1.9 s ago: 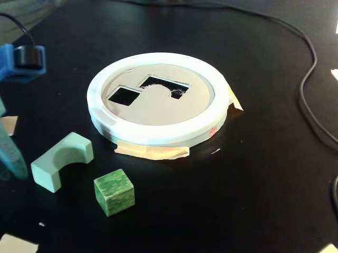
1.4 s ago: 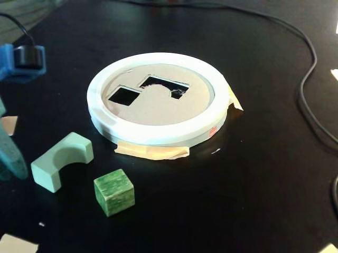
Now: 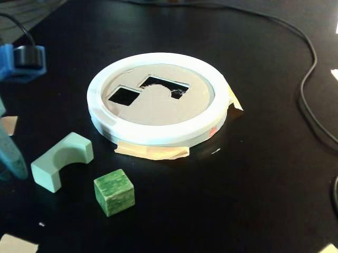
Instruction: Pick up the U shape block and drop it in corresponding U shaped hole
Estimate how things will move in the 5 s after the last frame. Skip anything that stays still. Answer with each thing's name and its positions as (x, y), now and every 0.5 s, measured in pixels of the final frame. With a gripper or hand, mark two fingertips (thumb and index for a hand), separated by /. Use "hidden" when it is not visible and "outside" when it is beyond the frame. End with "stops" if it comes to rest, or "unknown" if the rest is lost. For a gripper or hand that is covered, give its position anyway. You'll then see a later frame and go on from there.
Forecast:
mint green U-shaped block: (62, 161) (62, 161) (62, 161) (62, 161) (62, 161) (62, 161) (49, 154) (47, 146) (44, 138) (72, 97) (116, 49)
gripper: (24, 179)/(7, 182) (24, 179)/(8, 181) (22, 157)/(11, 160) (54, 114)/(19, 108) (44, 138)/(6, 113) (48, 146)/(10, 119) (49, 150)/(39, 142) (49, 150)/(43, 146) (49, 147)/(49, 147) (53, 65)/(53, 64) (127, 48)/(126, 47)

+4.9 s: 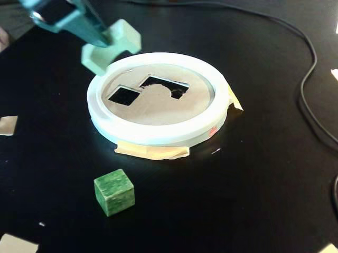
mint green U-shaped block: (111, 46) (134, 58) (154, 67) (161, 73) (162, 79) (163, 82) stops
human hand: (6, 37)/(5, 46) (15, 37)/(10, 44) (21, 35)/(13, 42) (24, 33)/(17, 40) (26, 32)/(18, 39) (24, 34)/(16, 40) (20, 36)/(13, 42) (16, 37)/(10, 44) (18, 36)/(12, 43) stops
gripper: (114, 44)/(114, 44) (152, 55)/(152, 55) (148, 67)/(148, 67) (158, 74)/(158, 74) (159, 75)/(164, 49) (162, 66)/(166, 37) (147, 16)/outside (146, 18)/outside (159, 13)/outside (160, 34)/outside (165, 28)/outside

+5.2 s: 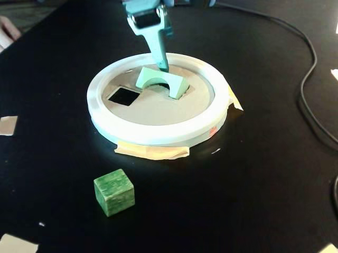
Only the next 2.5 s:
human hand: (20, 36)/(13, 43) (22, 34)/(14, 41) (18, 36)/(12, 43) (11, 38)/(6, 46) (9, 37)/(6, 46) outside
gripper: (163, 39)/outside (163, 46)/outside (174, 20)/outside (184, 36)/(119, 24) (183, 27)/(92, 51) (57, 39)/outside

